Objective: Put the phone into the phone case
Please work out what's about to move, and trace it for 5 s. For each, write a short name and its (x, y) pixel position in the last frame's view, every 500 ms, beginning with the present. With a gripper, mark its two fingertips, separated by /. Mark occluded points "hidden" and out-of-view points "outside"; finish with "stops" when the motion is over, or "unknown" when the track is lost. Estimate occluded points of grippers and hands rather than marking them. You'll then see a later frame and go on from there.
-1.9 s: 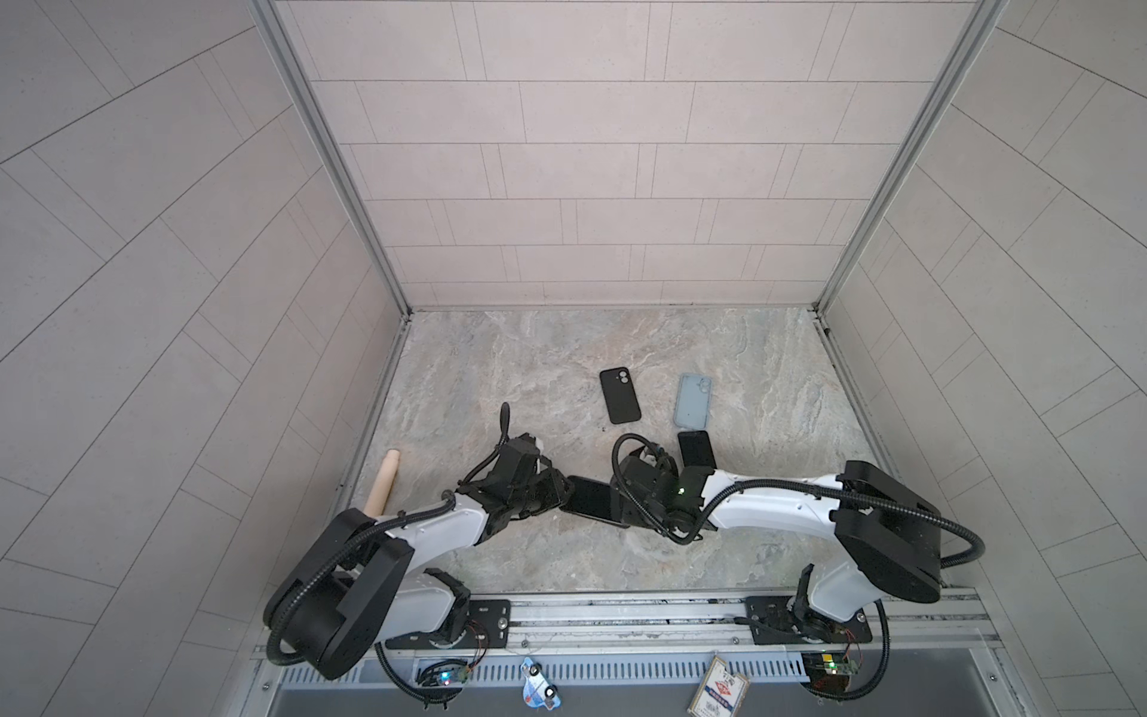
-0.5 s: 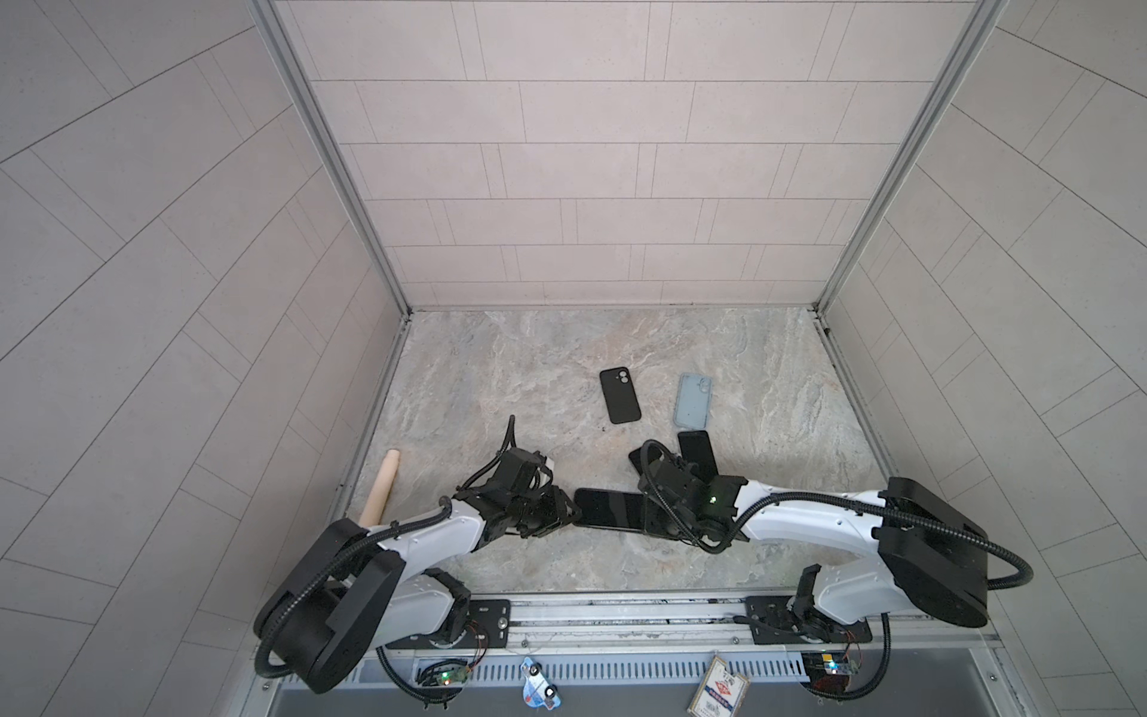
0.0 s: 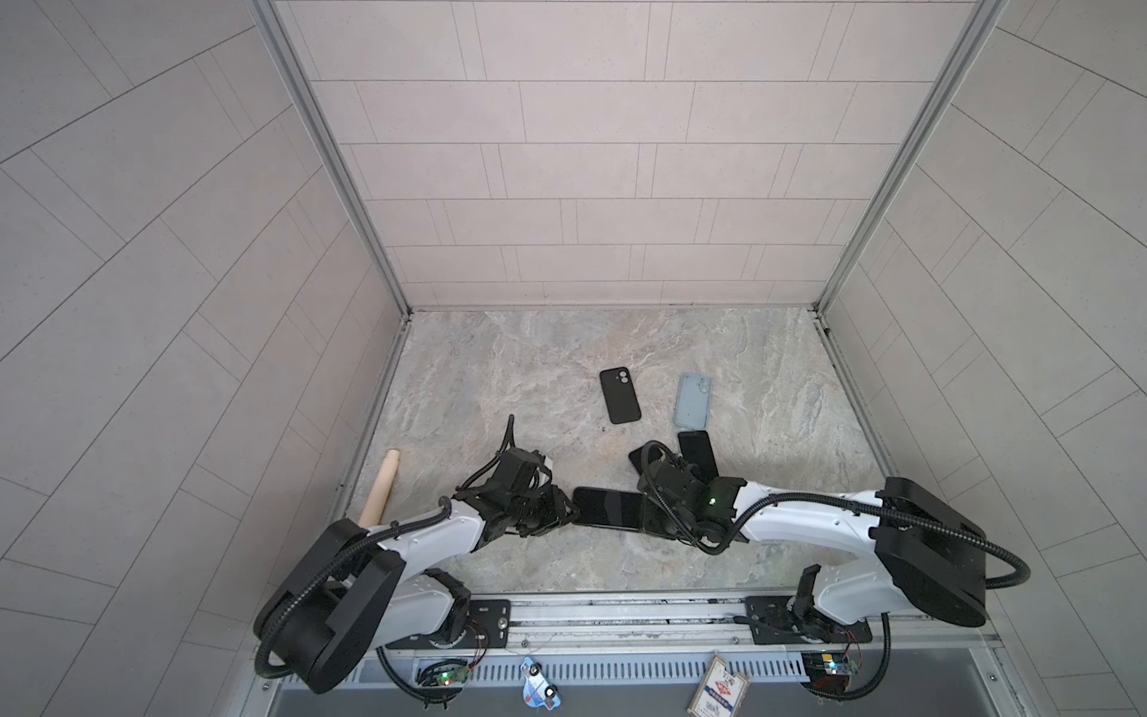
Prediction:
right gripper: (643, 531)/(645, 498) (634, 529)/(640, 497) (639, 521)/(643, 492) (643, 513)/(646, 487) (647, 505)/(649, 482) (643, 504)/(645, 482) (638, 503)/(641, 481) (633, 502)/(637, 481) (628, 504)/(632, 482) stops

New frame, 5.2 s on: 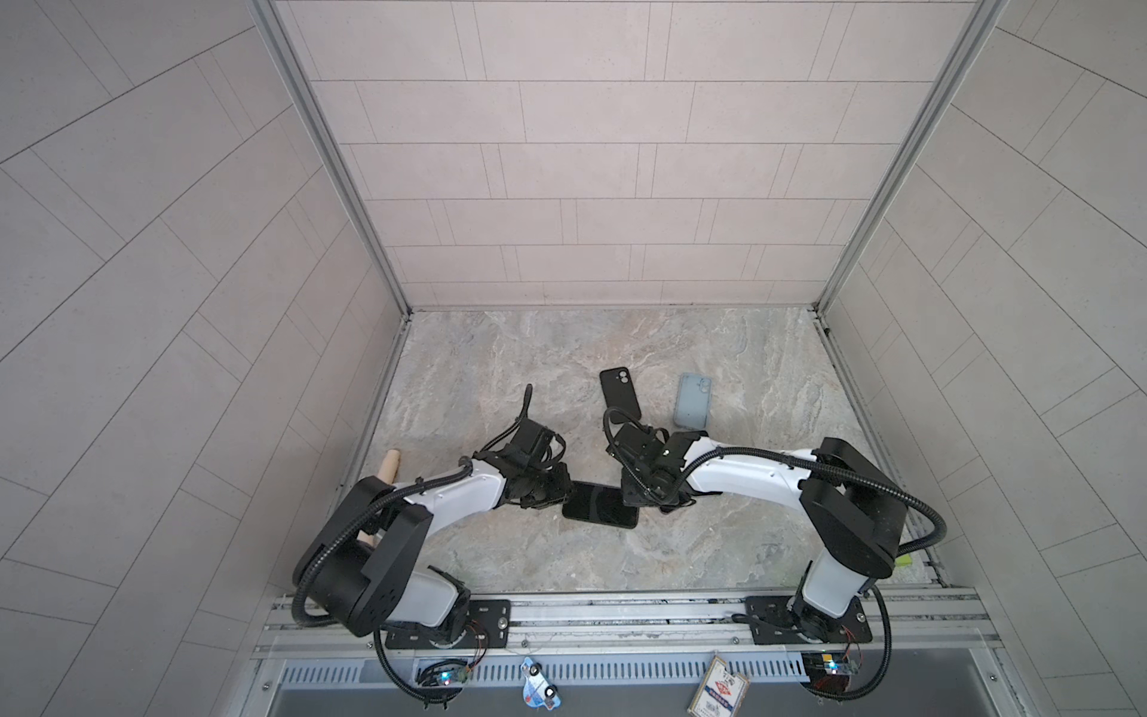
black phone in dark case: (600, 504) (599, 504) (599, 502) (599, 502) (599, 502) (588, 511) (586, 513) (586, 513) (583, 488) (572, 441) (567, 400)
left gripper: (572, 484)/(566, 502) (572, 482)/(566, 500) (573, 482)/(568, 499) (561, 456)/(554, 478) (513, 461)/(502, 506) (495, 461)/(485, 512) (495, 459)/(487, 511) (496, 457)/(489, 509) (494, 457)/(487, 509) stops
right gripper: (624, 504)/(627, 482) (624, 504)/(627, 482) (622, 504)/(626, 482) (623, 504)/(624, 479) (610, 494)/(633, 486) (595, 557)/(628, 543) (592, 563)/(623, 549) (590, 559)/(618, 545) (583, 527)/(613, 515) (563, 472)/(599, 464) (549, 424)/(591, 420)

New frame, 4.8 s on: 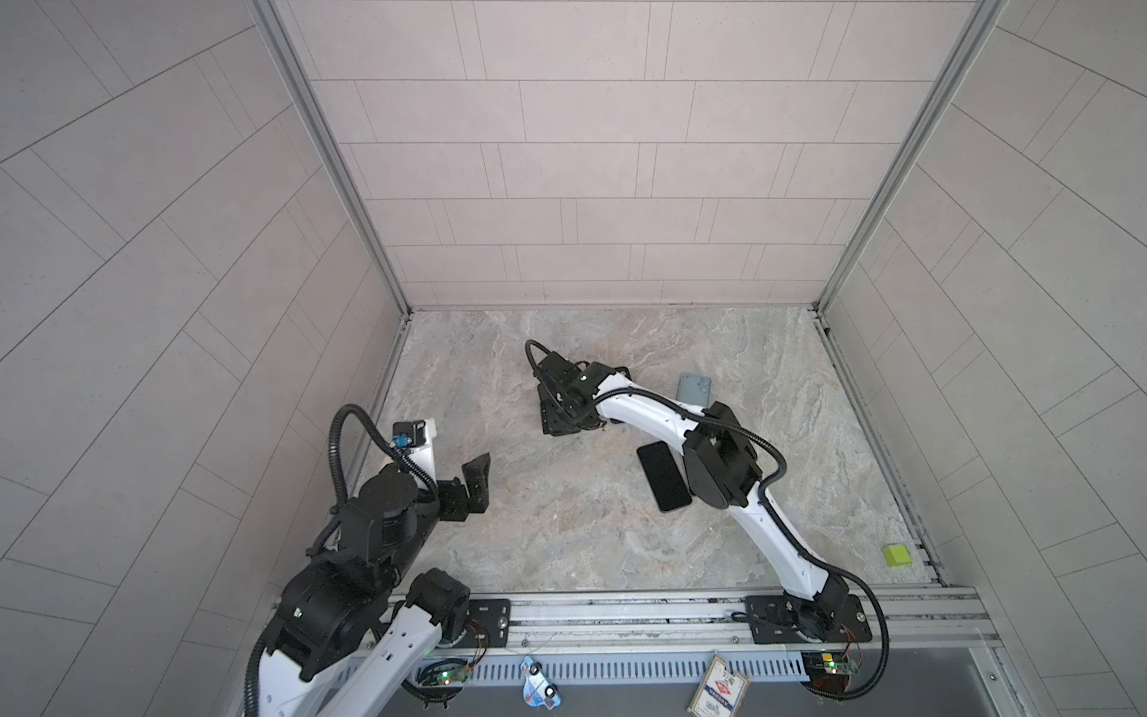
black phone case: (620, 394) (620, 394) (620, 394) (620, 394) (620, 394) (623, 403) (589, 473) (586, 496) stops
left gripper: (487, 455)/(482, 511) (484, 455)/(480, 511) (484, 455)/(480, 509) (484, 455)/(480, 509) (485, 455)/(482, 509) (486, 454)/(482, 508) (499, 454)/(494, 503) (516, 453)/(510, 498) (522, 452)/(514, 496) stops
right gripper: (547, 432)/(588, 427) (552, 413)/(595, 411) (549, 400)/(596, 399) (591, 387)/(633, 385) (632, 404)/(659, 401) (637, 420)/(657, 416) (612, 478)/(626, 470) (615, 498)/(634, 487) (636, 498)/(672, 485) (648, 499)/(692, 485) (650, 504)/(693, 489)

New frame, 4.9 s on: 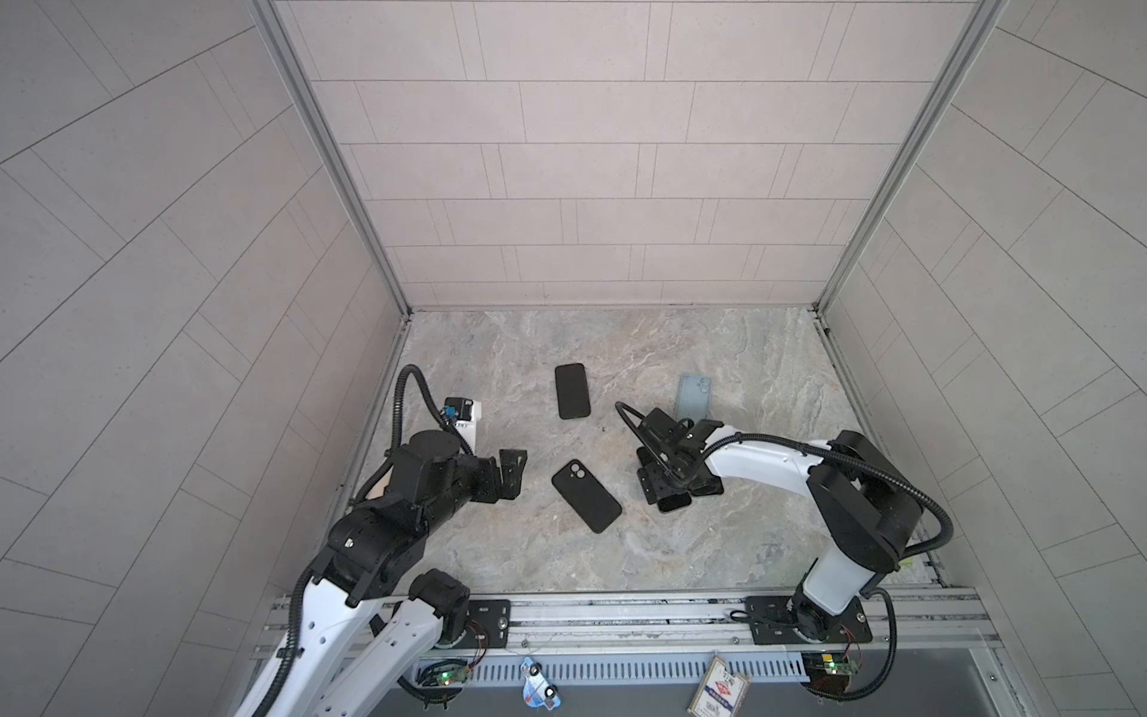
black phone: (663, 475) (663, 475) (663, 475) (661, 481) (660, 487) (649, 514) (639, 536) (637, 537) (635, 537) (648, 523) (661, 509)
left gripper: (525, 452)/(516, 497) (525, 452)/(516, 497) (529, 452)/(520, 495) (570, 448)/(560, 479) (611, 445)/(600, 463) (621, 446)/(611, 462) (623, 446)/(612, 462) (615, 446)/(601, 462) (607, 446)/(591, 463) (602, 447)/(585, 464) (598, 448)/(579, 465)
right gripper: (649, 500)/(694, 486) (654, 518)/(692, 502) (656, 516)/(692, 502) (664, 523)/(696, 509) (673, 530)/(700, 515) (670, 513)/(691, 520) (660, 506)/(680, 529) (635, 536)/(667, 548) (612, 564)/(657, 565) (628, 548)/(671, 548) (644, 532)/(684, 531)

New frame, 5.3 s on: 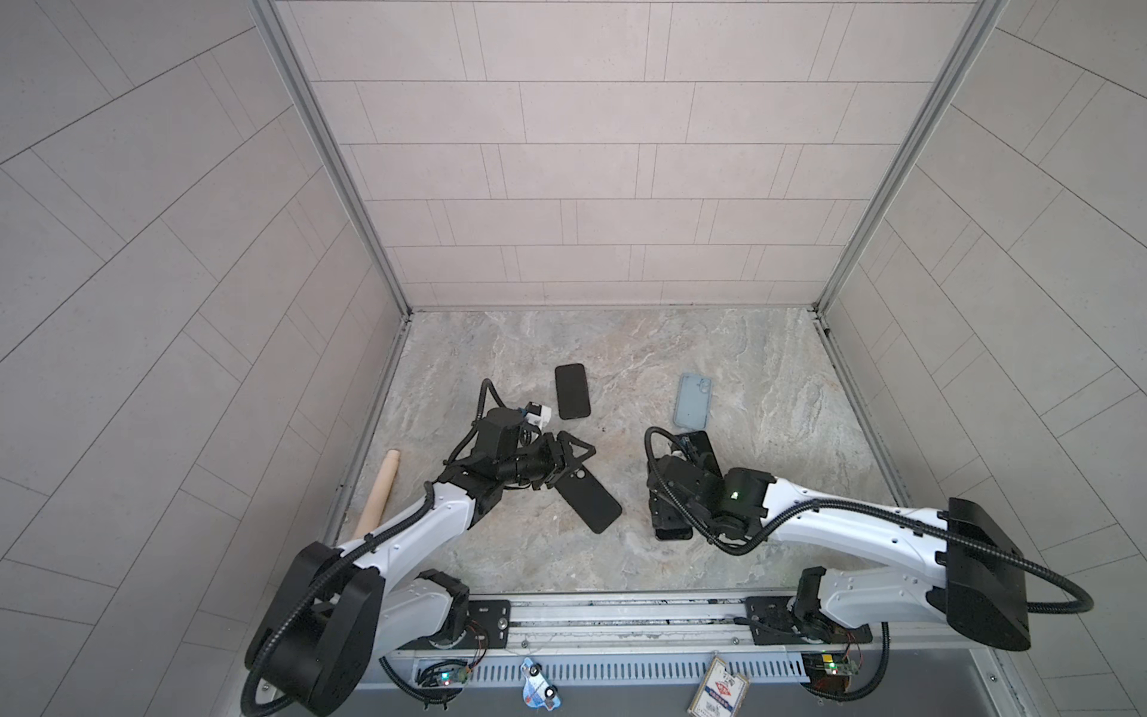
black phone: (668, 502) (656, 497) (648, 496) (639, 483) (623, 453) (614, 427) (618, 424) (629, 423) (639, 422) (669, 430) (686, 440)
left gripper: (595, 448)/(575, 466) (619, 453)/(607, 468) (629, 461)/(620, 473) (625, 456)/(617, 467) (610, 433)/(602, 444) (596, 411)/(589, 423) (597, 409)/(588, 422) (596, 410)/(584, 425) (595, 410)/(579, 427) (575, 444)/(564, 463) (566, 465)/(560, 484)
right gripper: (652, 523)/(692, 522) (645, 520)/(683, 512) (639, 518)/(677, 507) (641, 499)/(667, 505) (646, 471)/(662, 499) (640, 456)/(657, 480) (631, 448)/(643, 465) (641, 446)/(654, 463) (652, 445)/(664, 461) (676, 453)/(686, 467) (693, 464)/(700, 477)

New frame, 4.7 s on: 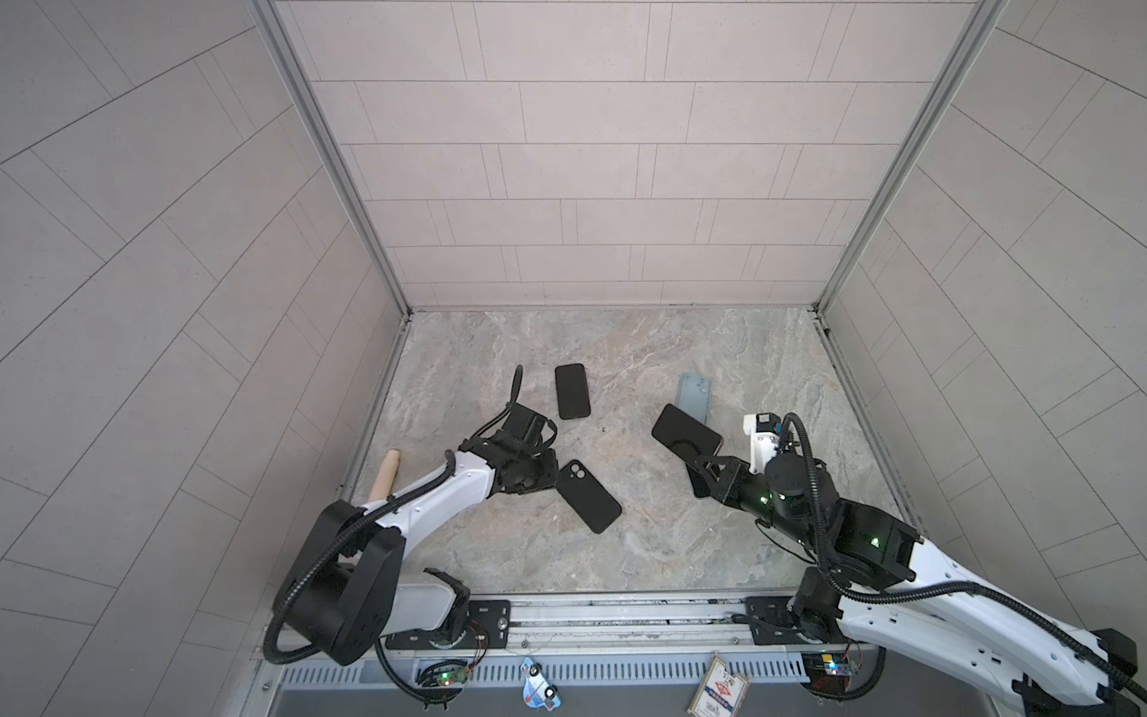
black phone case: (588, 495) (588, 495) (602, 470) (615, 477) stops
black phone: (686, 436) (686, 443) (679, 446) (654, 473) (643, 479) (634, 480) (633, 480) (631, 481) (629, 482) (627, 480) (621, 476)
left gripper: (561, 466)/(556, 486) (570, 464)/(563, 482) (573, 455)/(568, 475) (584, 461)/(579, 480) (593, 466)/(584, 479) stops
right gripper: (690, 459)/(697, 471) (695, 468)/(703, 480) (690, 468)/(695, 482) (665, 484)/(672, 497) (656, 491)/(667, 500) (656, 489)/(665, 500) (656, 489)/(665, 500) (655, 489)/(663, 500) (652, 489)/(661, 500) (647, 485)/(656, 498) (639, 479)/(649, 492)

